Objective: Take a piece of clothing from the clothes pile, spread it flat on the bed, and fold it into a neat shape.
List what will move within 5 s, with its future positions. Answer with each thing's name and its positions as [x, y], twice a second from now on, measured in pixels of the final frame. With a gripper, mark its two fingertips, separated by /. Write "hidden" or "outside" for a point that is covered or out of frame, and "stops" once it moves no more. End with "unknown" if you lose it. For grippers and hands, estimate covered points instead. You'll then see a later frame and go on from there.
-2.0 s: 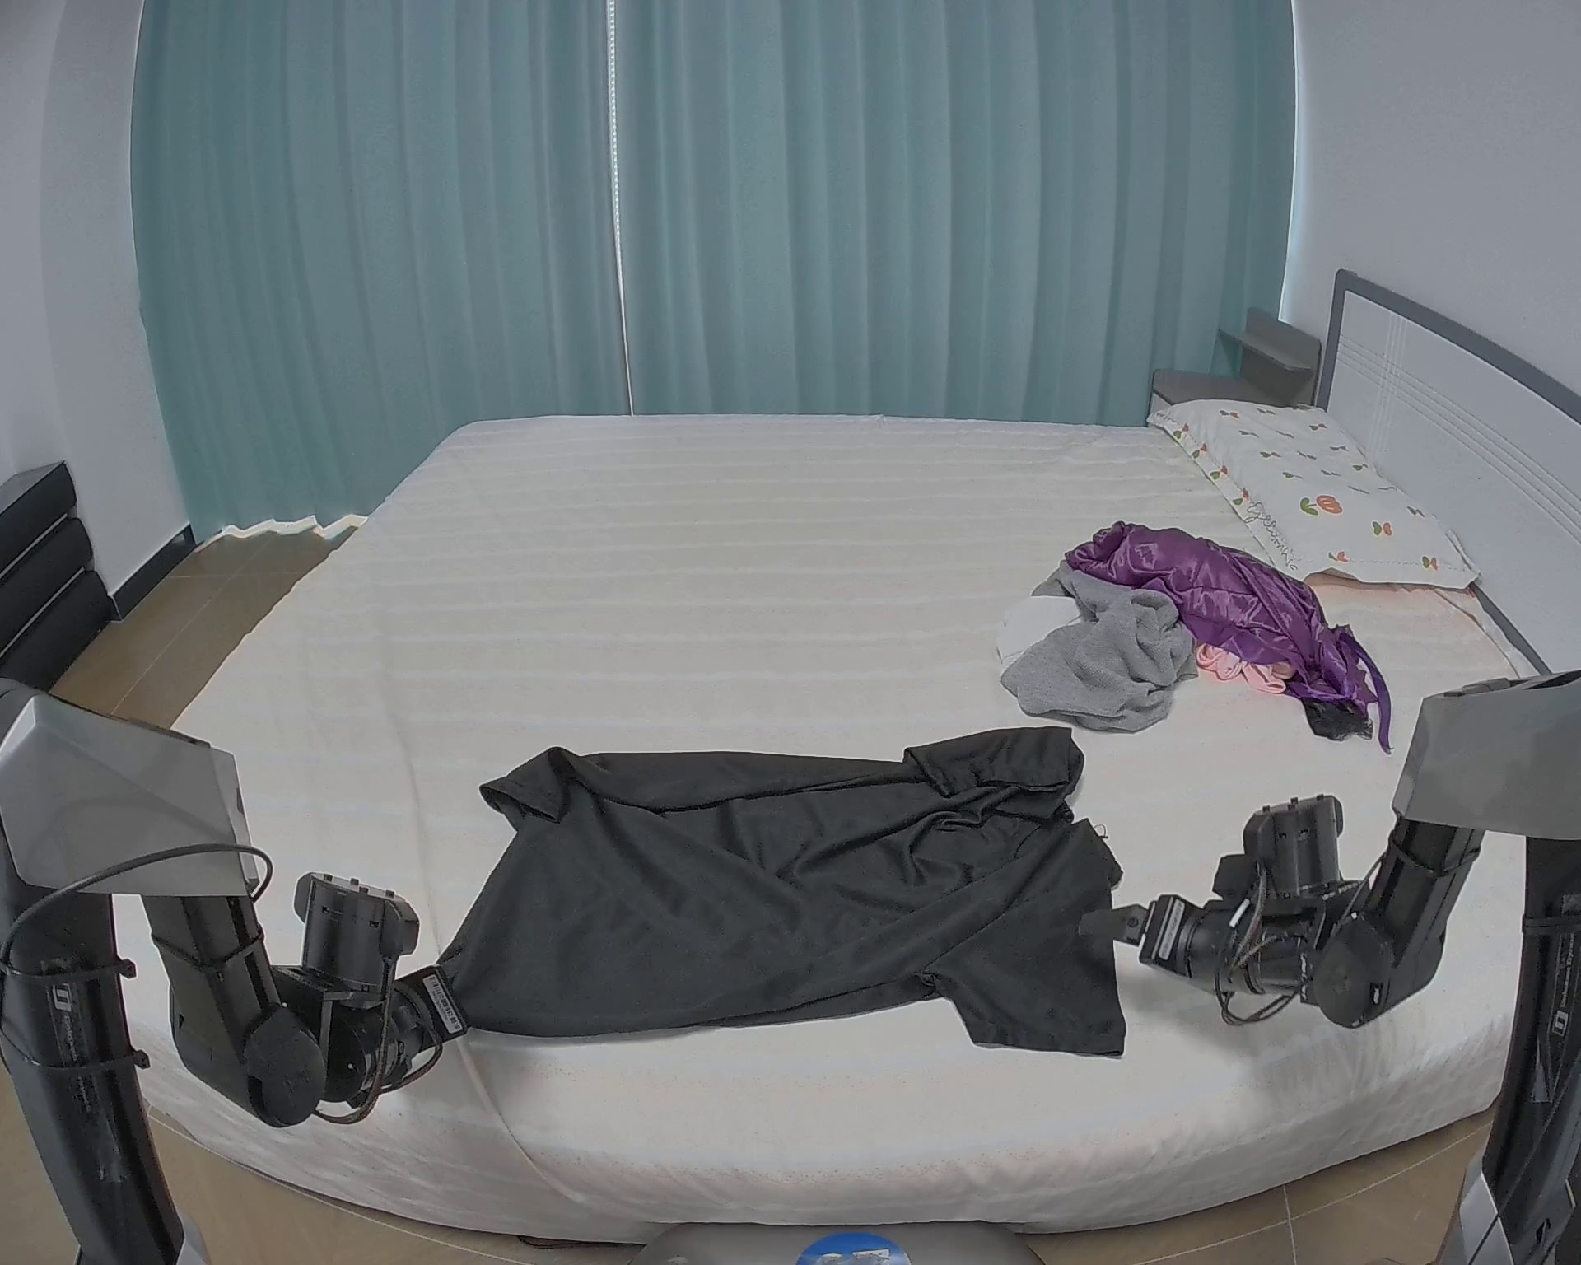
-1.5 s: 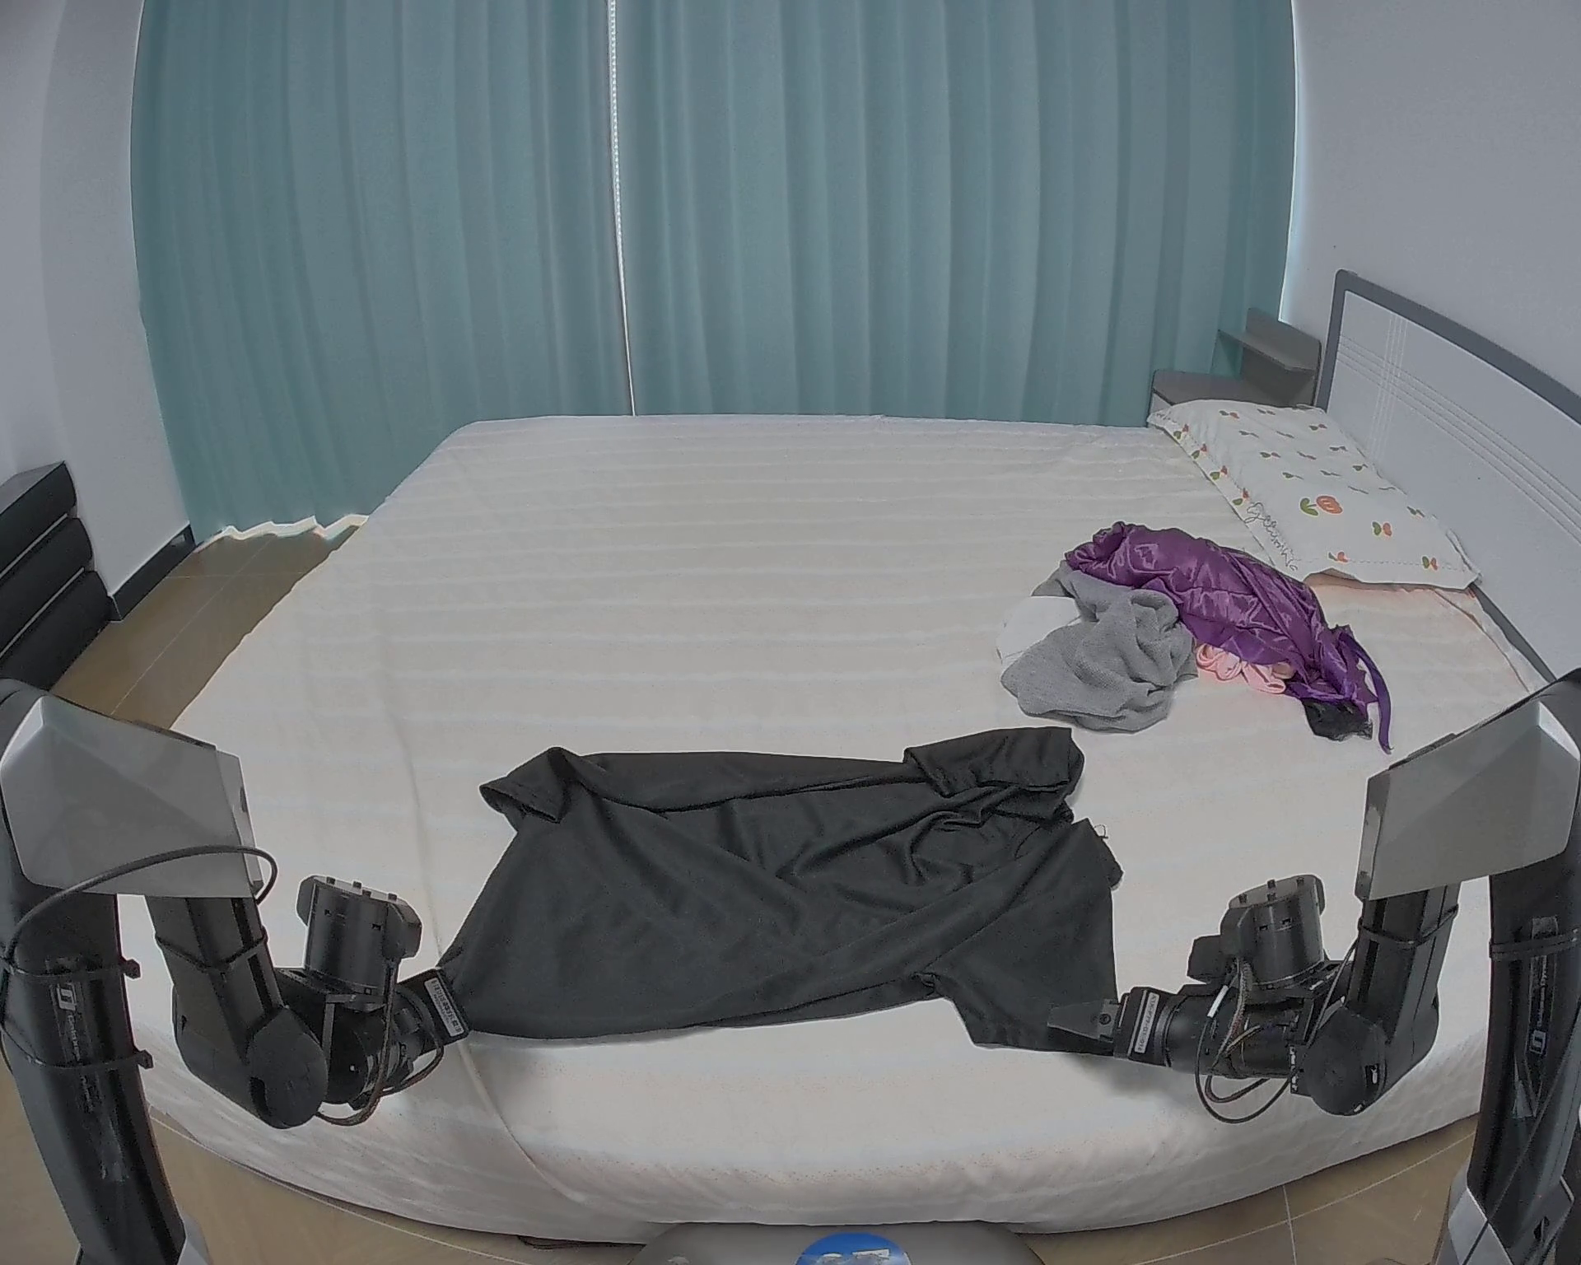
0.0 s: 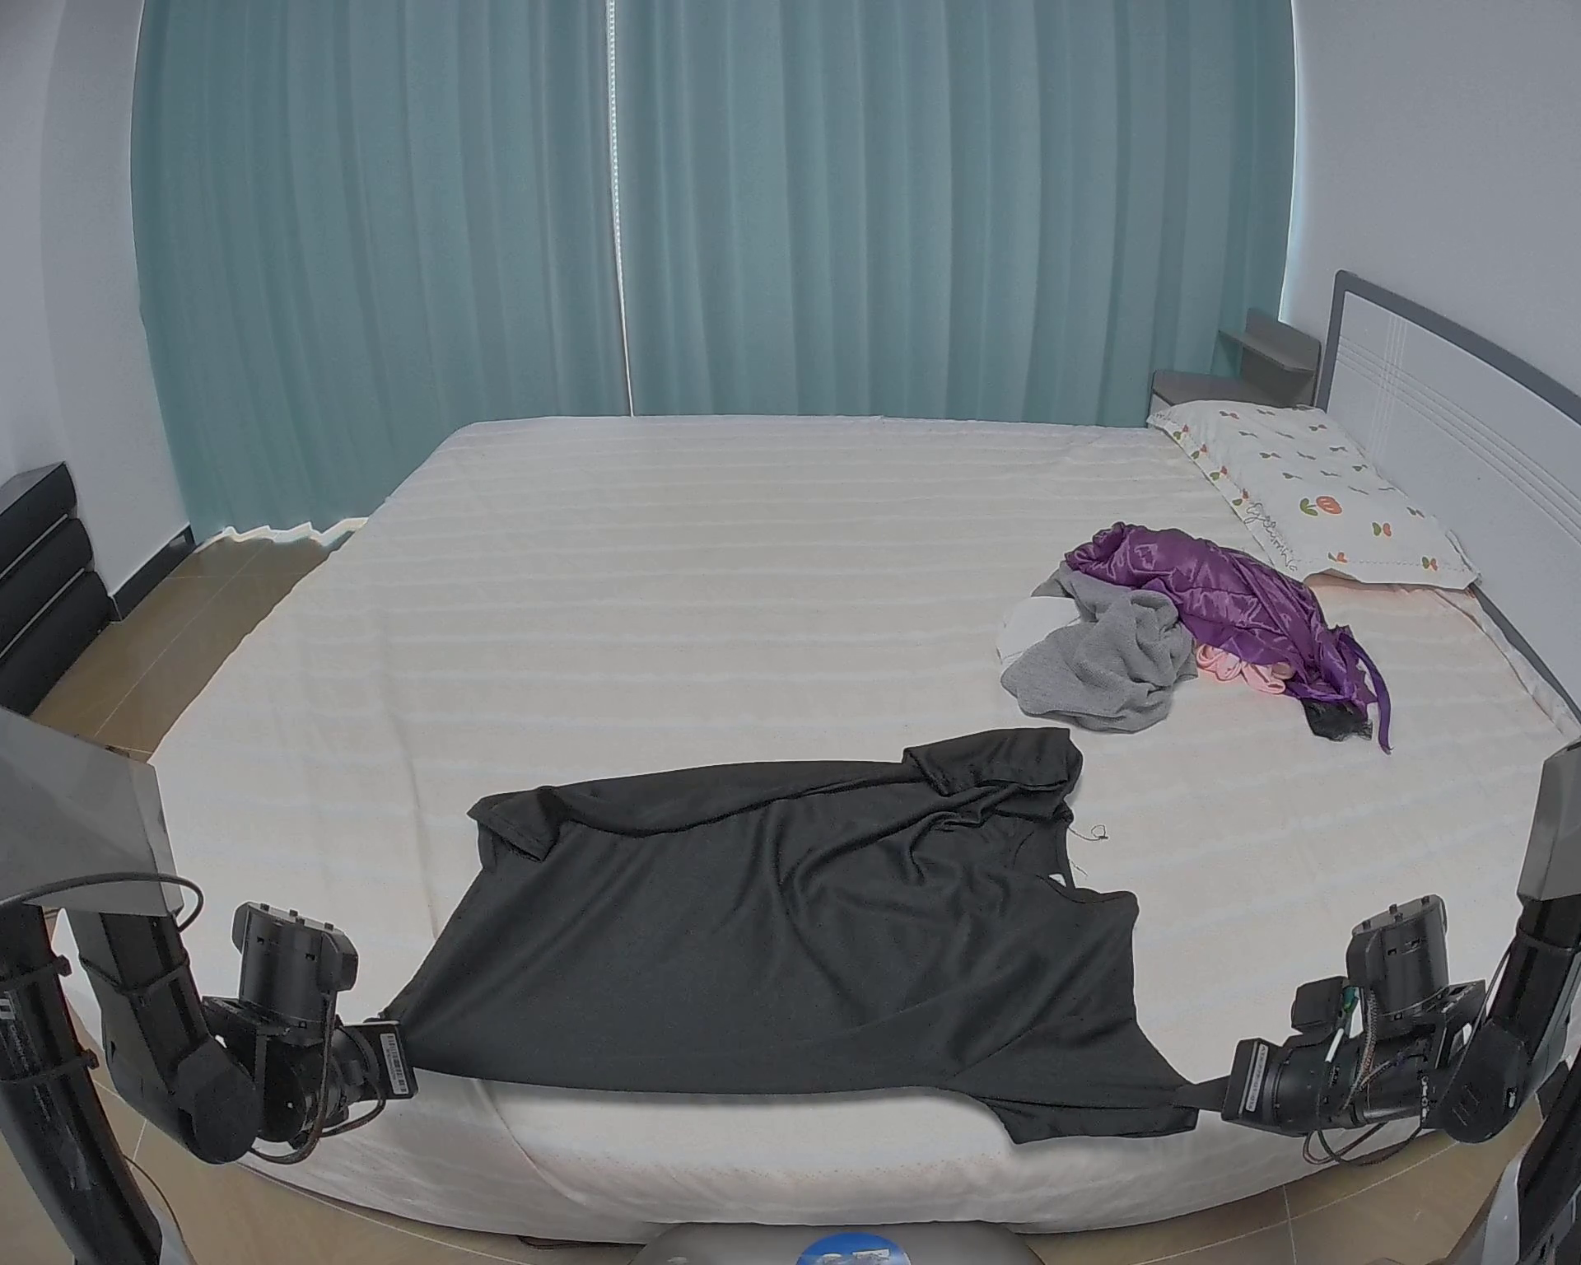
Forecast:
black T-shirt: [800, 941] [799, 960] [798, 971] [798, 971] [798, 971] [799, 971] [802, 972] [804, 973] [805, 974] [805, 976] [817, 987]
robot's left gripper: [365, 1042]/[371, 1042] [372, 1101]/[379, 1102] [381, 1112]/[387, 1113] [383, 1113]/[389, 1114] [383, 1115]/[390, 1116] [385, 1114]/[391, 1115] [385, 1114]/[392, 1115] [386, 1115]/[392, 1116] [389, 1111]/[396, 1112] [351, 1078]/[462, 1078] [364, 1006]/[469, 976]
robot's right gripper: [1179, 1096]/[1183, 1097] [1184, 1137]/[1189, 1137] [1119, 1067]/[1198, 1076] [1122, 1039]/[1144, 1042] [1174, 1067]/[1178, 1068] [1105, 1042]/[1184, 1046] [1132, 1045]/[1137, 1045] [1176, 1066]/[1180, 1066] [1189, 1080]/[1194, 1080] [1131, 1044]/[1207, 1066] [1141, 1002]/[1206, 1048]

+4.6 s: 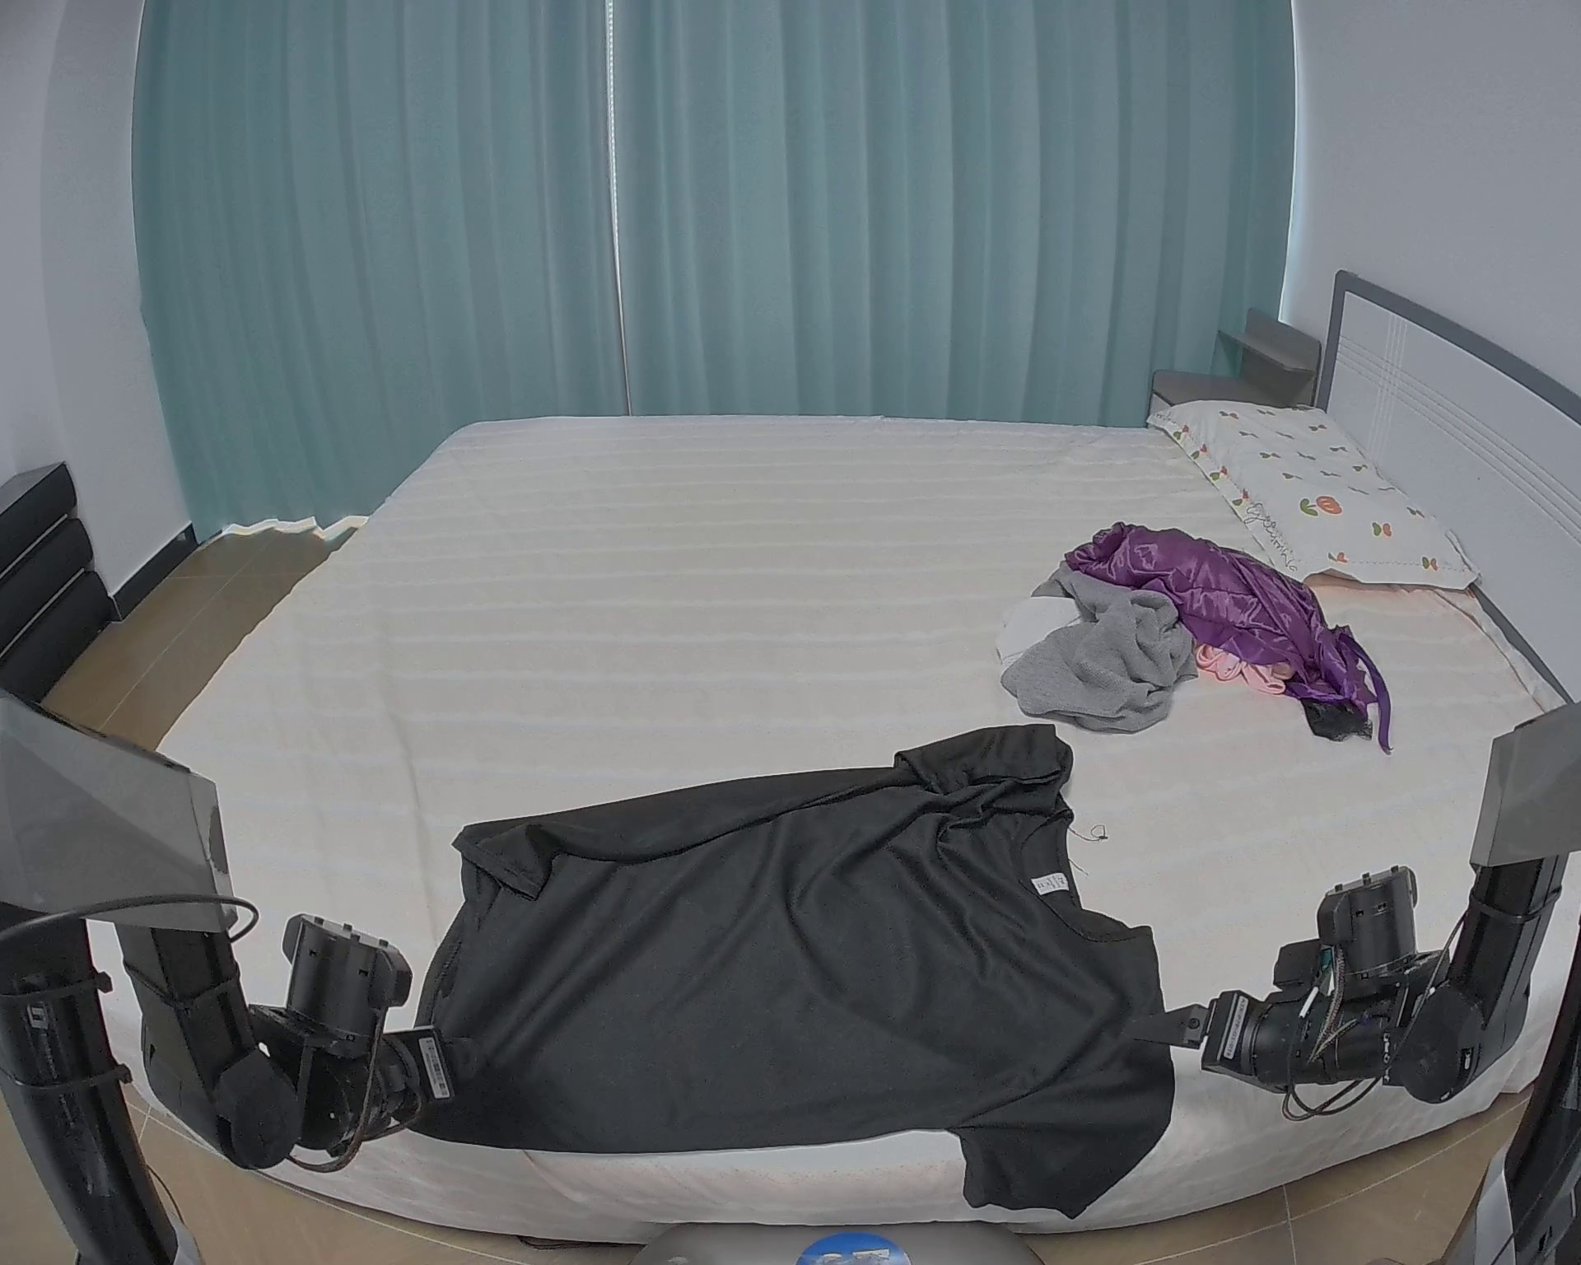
black T-shirt: [805, 976] [819, 990] [833, 1004] [847, 1018] [845, 1019] [842, 1020] [840, 1017] [834, 1008] stops
robot's left gripper: [355, 1058]/[465, 1047] [364, 1003]/[470, 972] [368, 1000]/[474, 969] [392, 981]/[492, 939] [478, 939]/[572, 896] [561, 934]/[653, 891] [556, 880]/[643, 835] [471, 775]/[530, 705] [488, 811]/[546, 743] [514, 835]/[564, 792] [506, 785]/[511, 780]
robot's right gripper: [1133, 1033]/[1207, 1063] [1141, 1004]/[1206, 1050] [1139, 1005]/[1204, 1051] [1137, 985]/[1200, 1031] [1129, 997]/[1193, 1042] [1128, 995]/[1192, 1041] [1127, 998]/[1191, 1044] [1127, 987]/[1190, 1032] [1123, 1010]/[1186, 1053] [1122, 1012]/[1186, 1056] [1127, 993]/[1189, 1038]

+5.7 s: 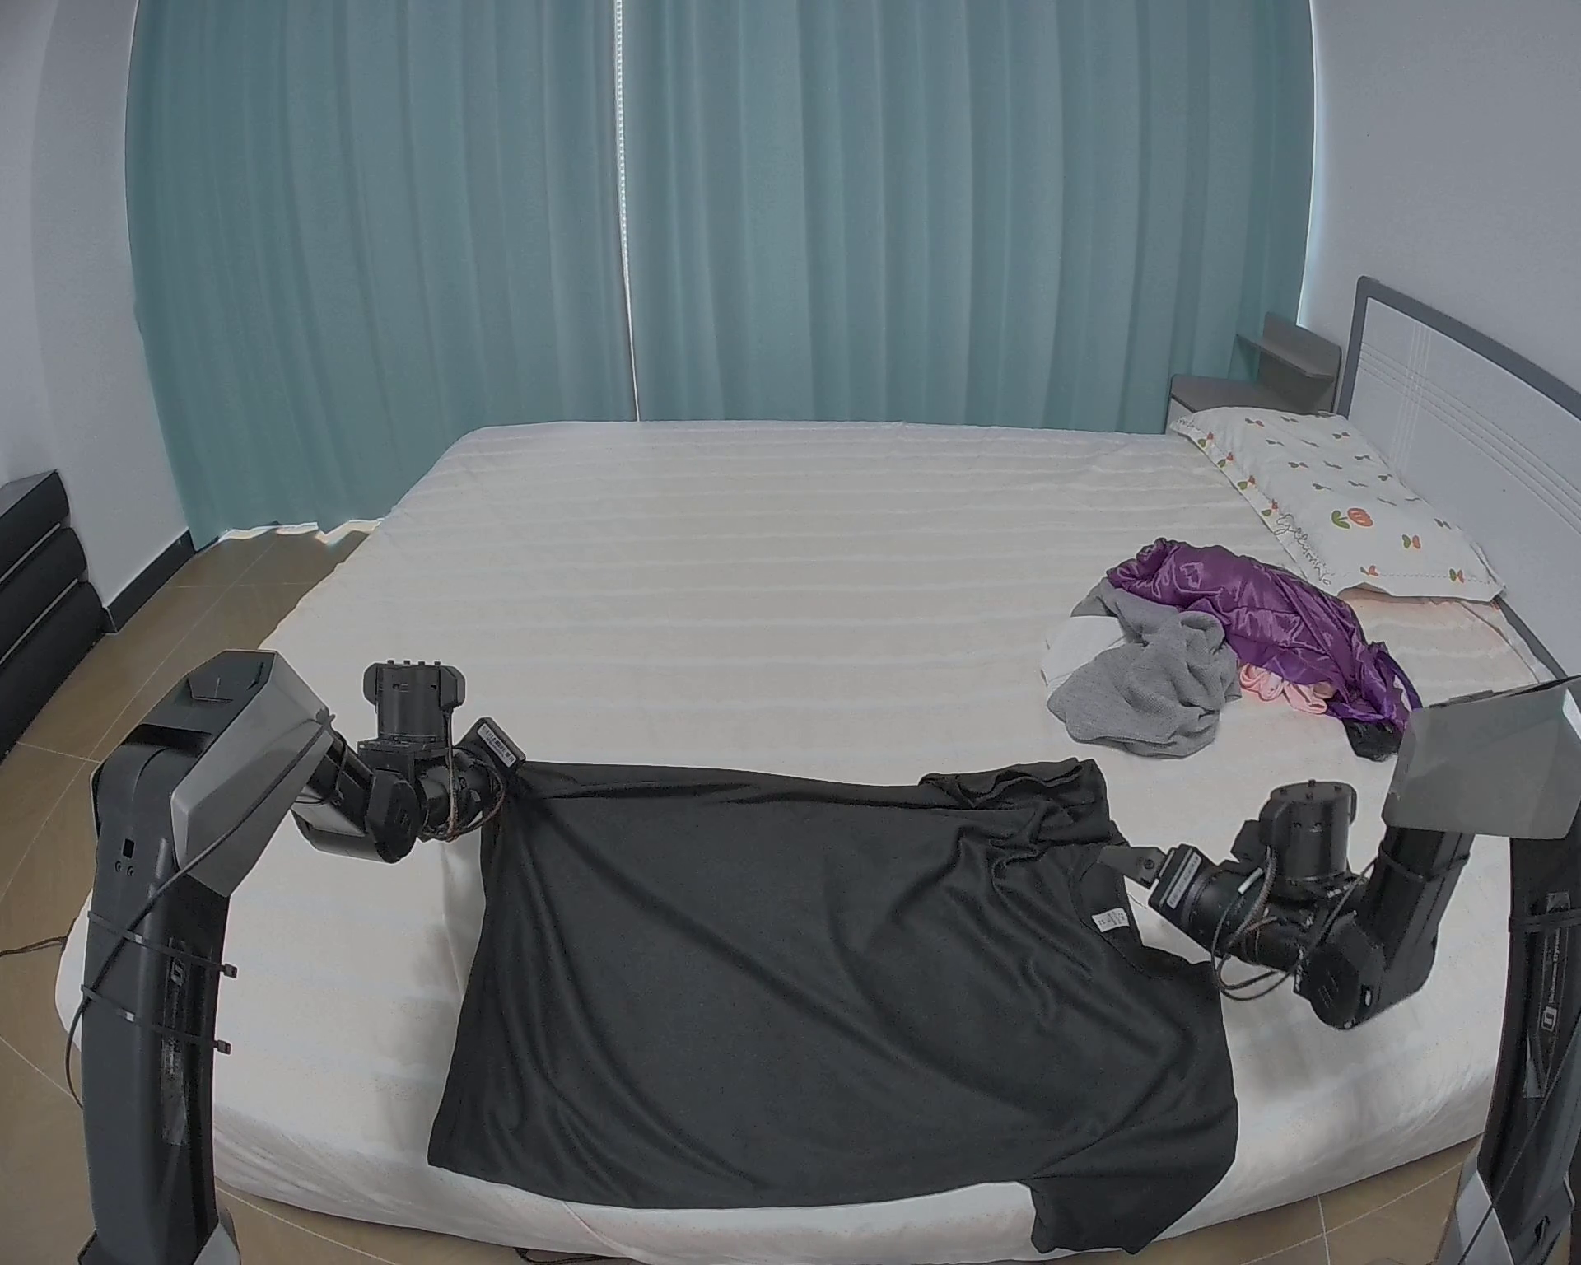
black T-shirt: [825, 993] [825, 993] [825, 993] [825, 973] [820, 944] [820, 951] [820, 959] [820, 959] [820, 949] [817, 936] [800, 910]
robot's left gripper: [500, 768]/[504, 764] [500, 772]/[504, 768] [499, 776]/[503, 771] [493, 756]/[497, 751] [466, 728]/[469, 723] [469, 743]/[472, 738] [467, 760]/[484, 741] [446, 787]/[502, 722] [423, 822]/[479, 749] [421, 944]/[480, 864] [424, 953]/[483, 872]
robot's right gripper: [1107, 859]/[1169, 909] [1074, 783]/[1145, 829] [1084, 795]/[1096, 803] [1105, 717]/[1109, 720] [1106, 691]/[1110, 693] [1094, 703]/[1098, 706] [1072, 719]/[1103, 740] [1079, 731]/[1144, 780] [1109, 803]/[1171, 867] [1136, 896]/[1183, 975] [1141, 922]/[1185, 1001]

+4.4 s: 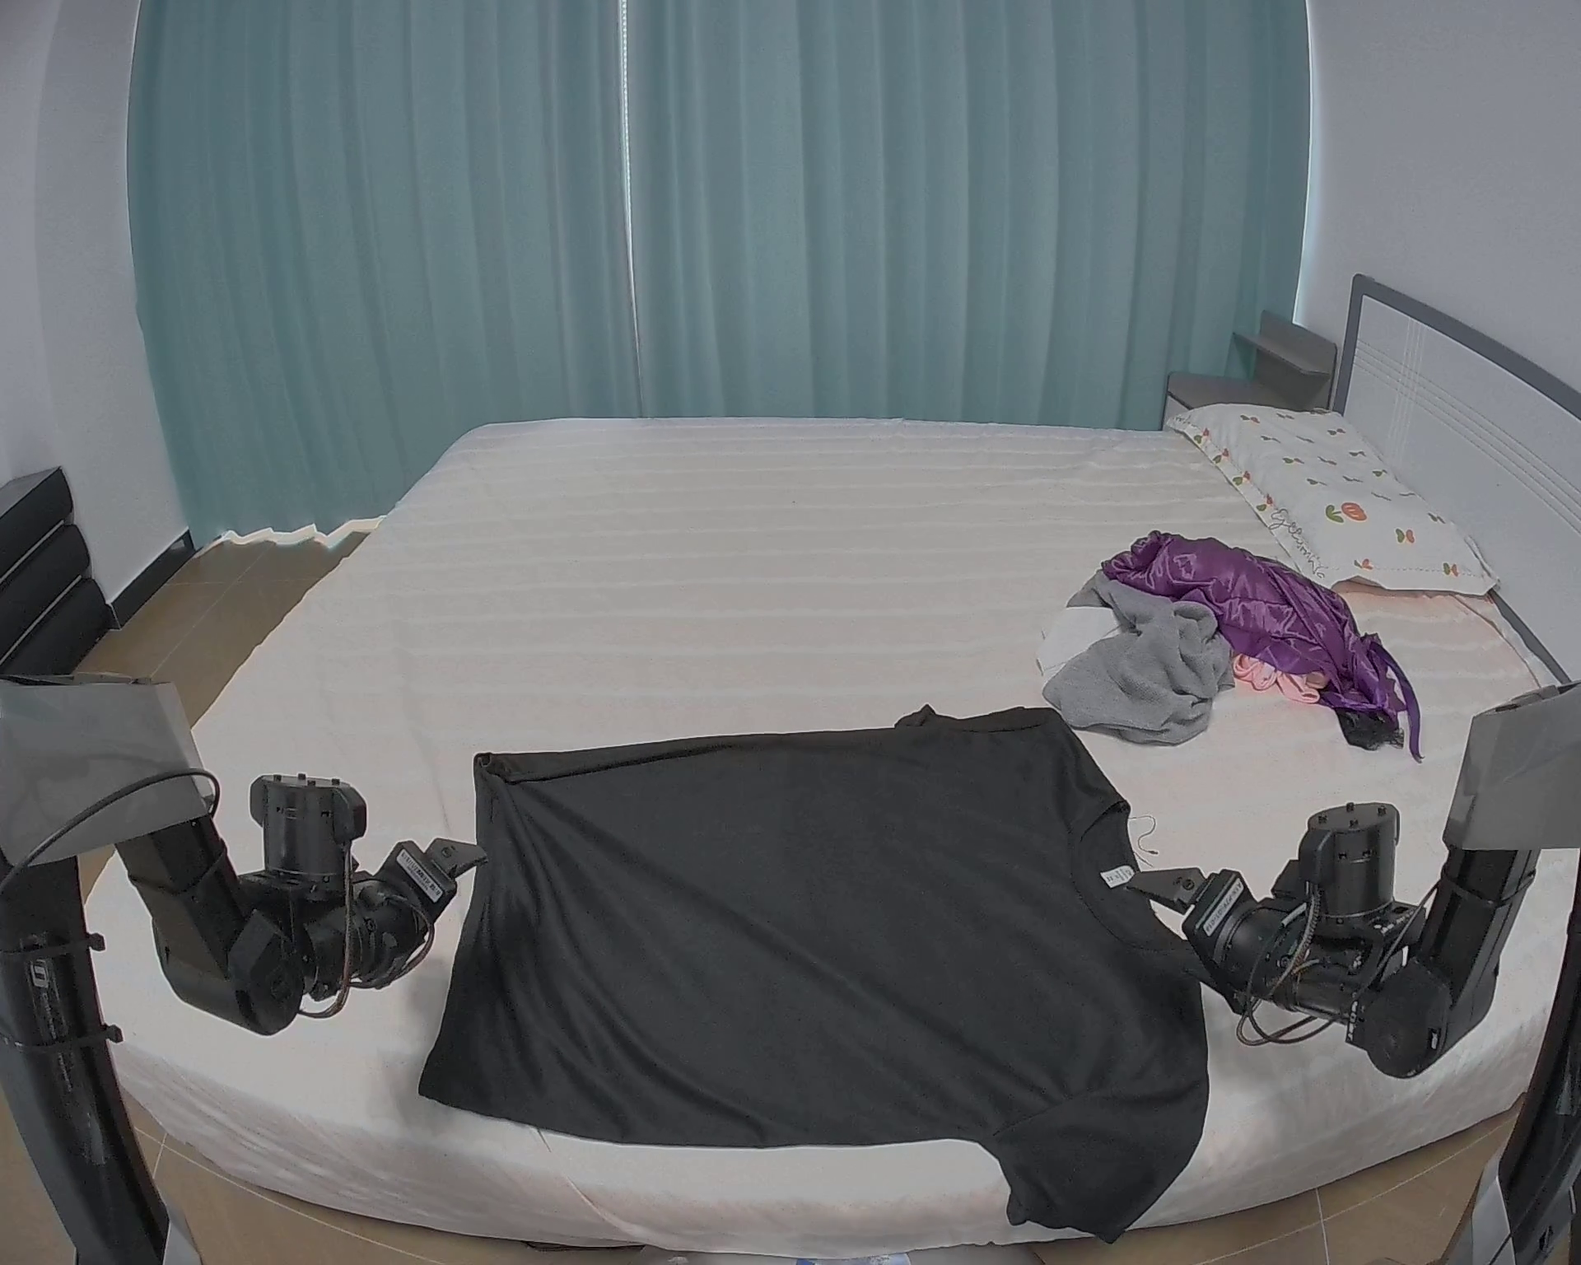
black T-shirt: [820, 941] [803, 915] [786, 890] [781, 887] [778, 889] [776, 892] stops
robot's left gripper: [420, 932]/[479, 853] [421, 954]/[481, 874] [426, 961]/[487, 880] [384, 1011]/[458, 947] [370, 1031]/[443, 975] [386, 1017]/[391, 1015] [361, 1035]/[367, 1033] [358, 1044]/[364, 1042] stops
robot's right gripper: [1134, 884]/[1186, 959] [1141, 920]/[1185, 1000] [1141, 922]/[1185, 1002] [1141, 924]/[1185, 1003] [1140, 928]/[1185, 1007] [1140, 930]/[1184, 1008] [1140, 931]/[1184, 1009] [1126, 960]/[1180, 1027] [1086, 979]/[1157, 1021] [1080, 1034]/[1159, 1054] [1105, 1056]/[1119, 1059]

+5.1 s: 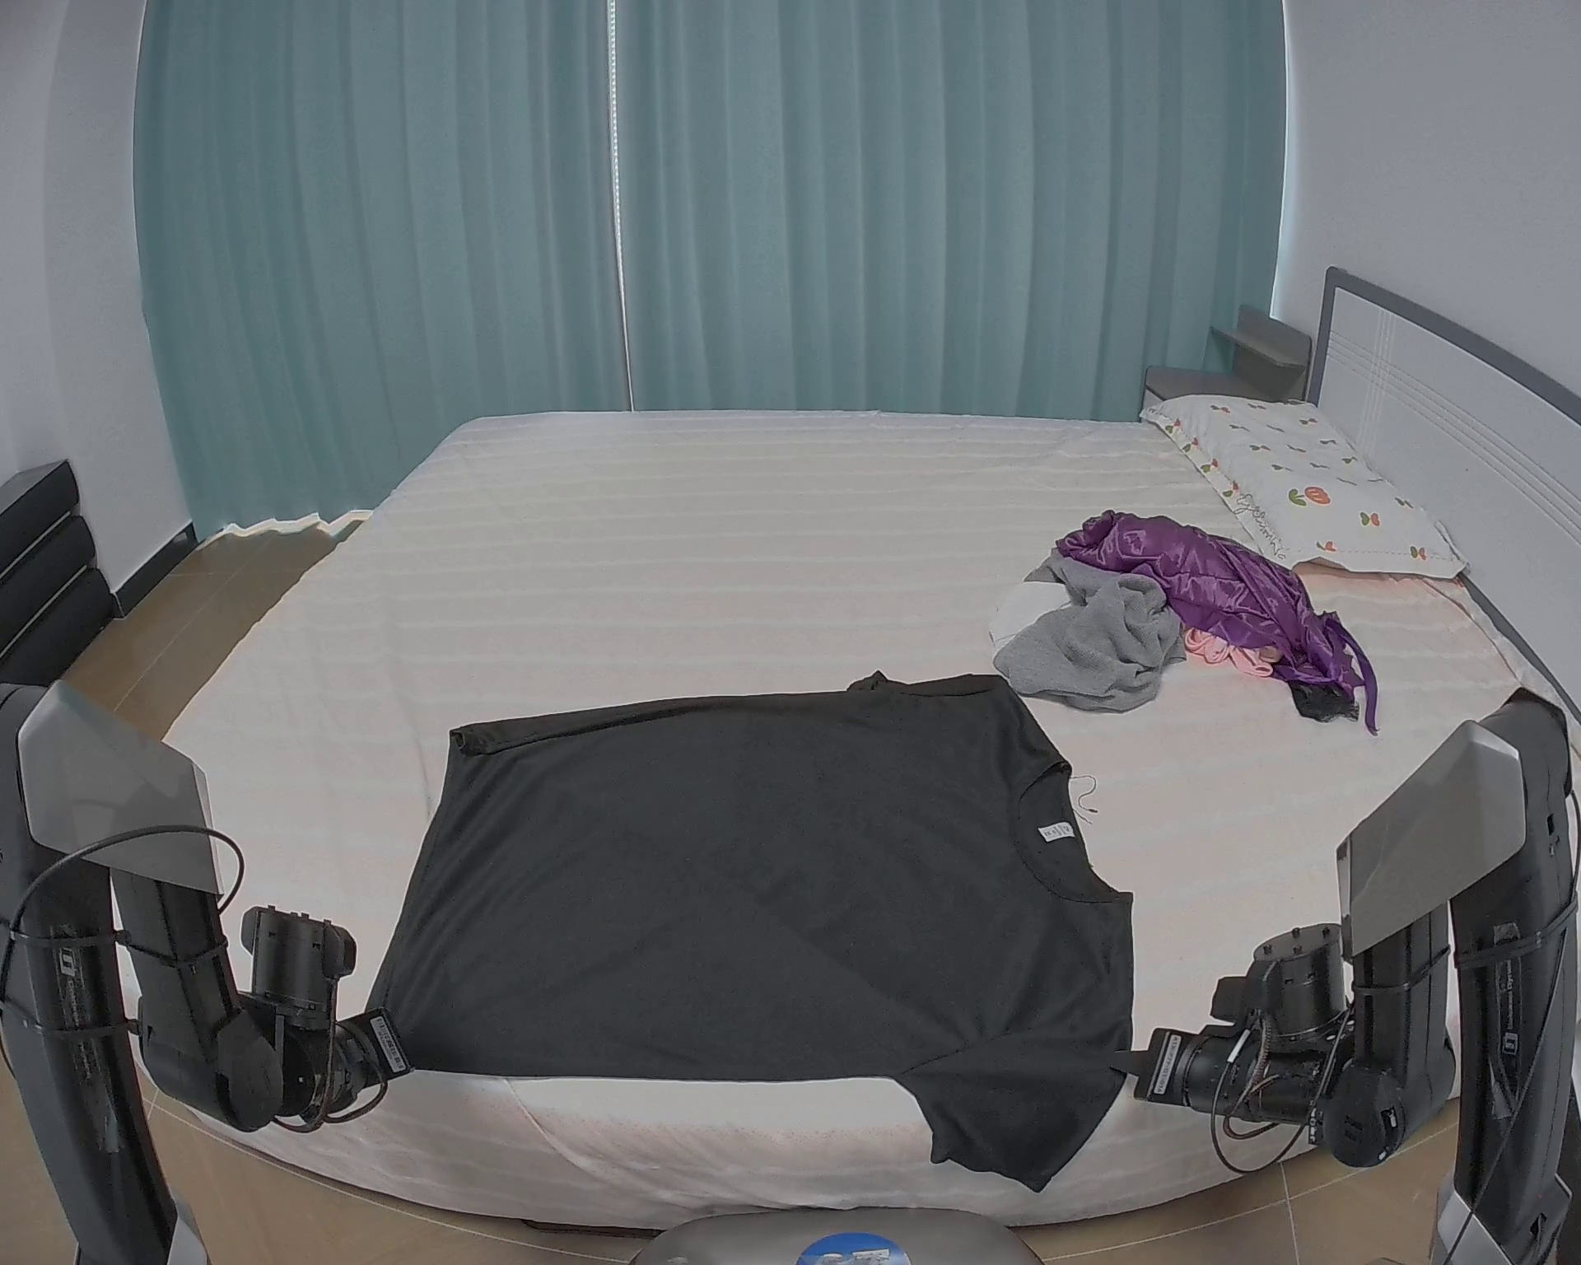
black T-shirt: [766, 899] [771, 902] [771, 902] [784, 903] [797, 904] [809, 910] [814, 939] [818, 957] stops
robot's left gripper: [366, 1051]/[371, 1049] [366, 1056]/[371, 1055] [362, 1058]/[390, 1048] [326, 1029]/[416, 990] [325, 993]/[410, 945] [326, 992]/[410, 942] [343, 982]/[422, 924] [381, 889]/[457, 826] [480, 793]/[553, 732] [525, 809]/[597, 754] [512, 772]/[577, 716]
robot's right gripper: [1119, 1059]/[1124, 1060] [1146, 1077]/[1150, 1078] [1119, 1074]/[1161, 1083] [1128, 1001]/[1189, 1052] [1146, 971]/[1198, 1033] [1146, 970]/[1198, 1032] [1146, 969]/[1198, 1031] [1145, 968]/[1197, 1031] [1139, 969]/[1188, 1035] stops

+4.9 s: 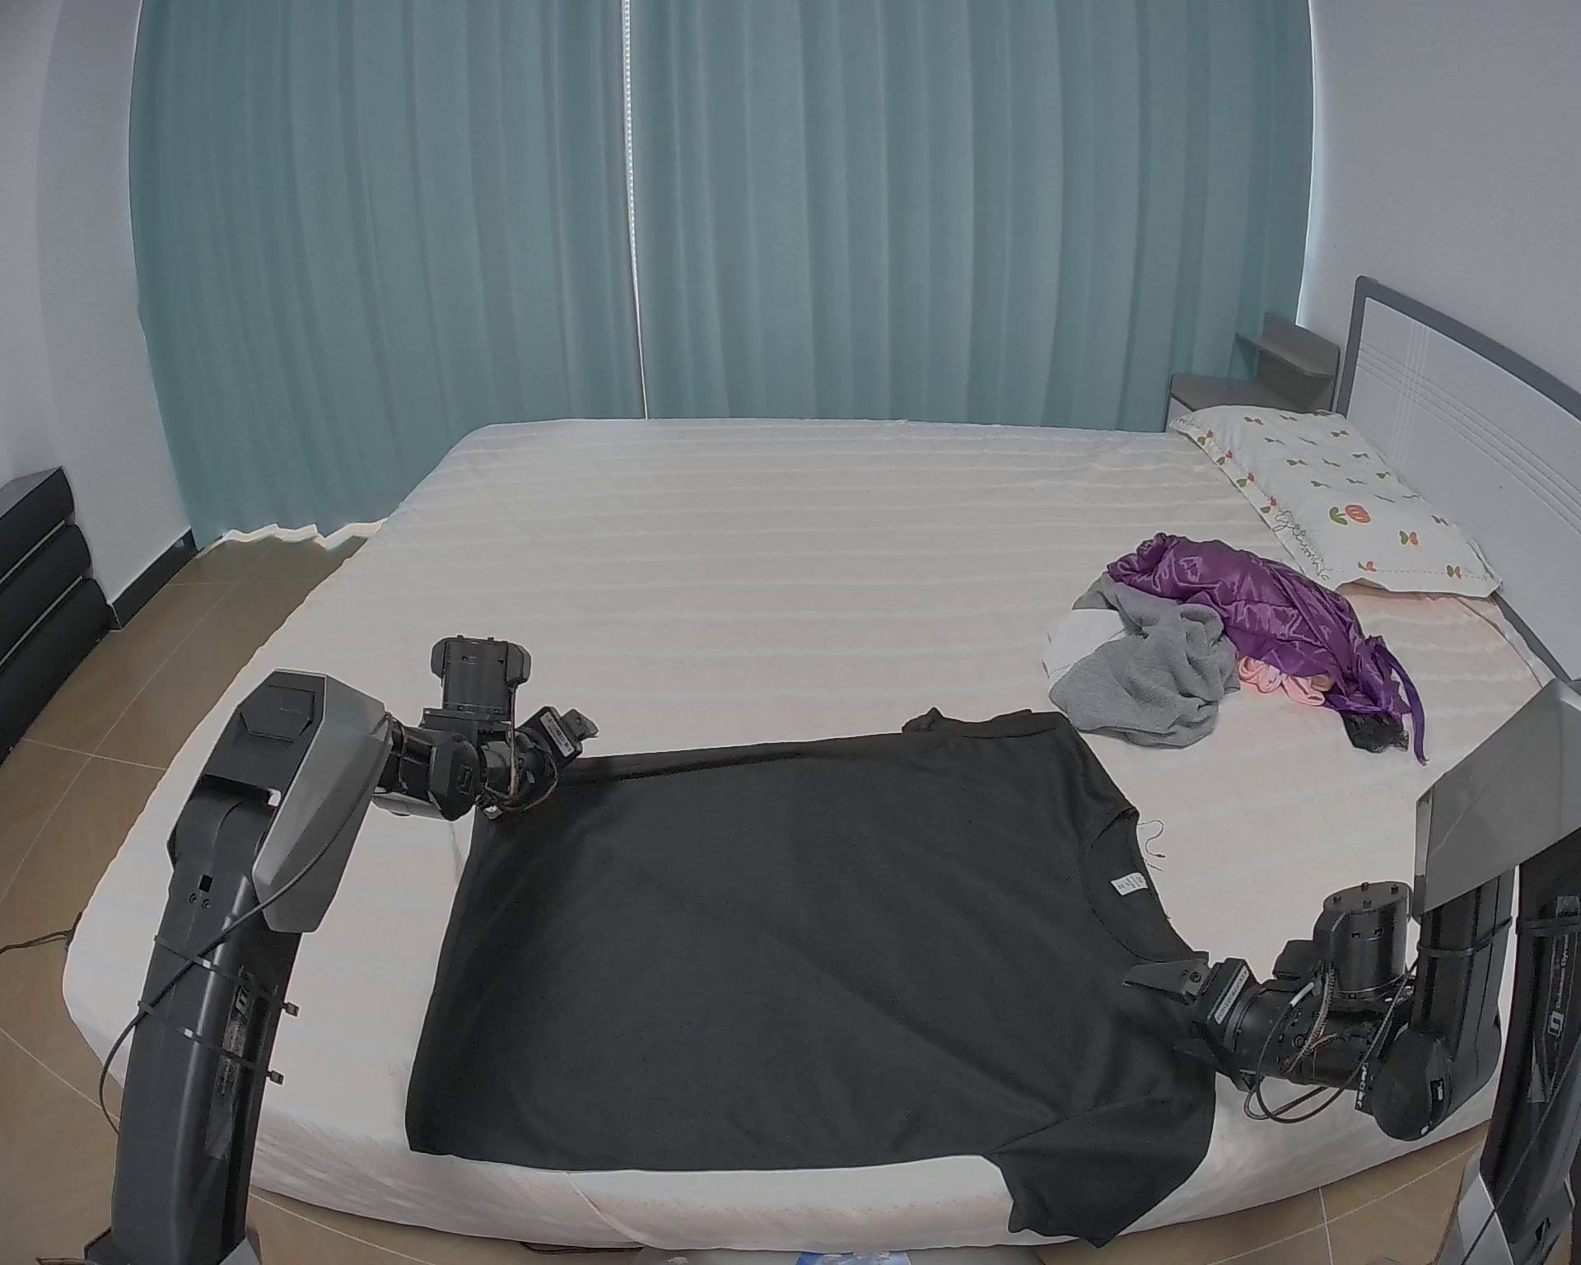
black T-shirt: [818, 959] [816, 958] [814, 957] [813, 956] [813, 956] [813, 955] [813, 954] [813, 956] [813, 956] [813, 951] [813, 917]
robot's left gripper: [518, 784]/[587, 729] [492, 727]/[548, 665] [481, 737]/[536, 676] [480, 756]/[539, 700] [487, 752]/[511, 729] [487, 730]/[491, 727] [484, 728]/[489, 724] [449, 759]/[507, 698] [417, 803]/[479, 734] [405, 934]/[475, 862] [422, 979]/[489, 904]

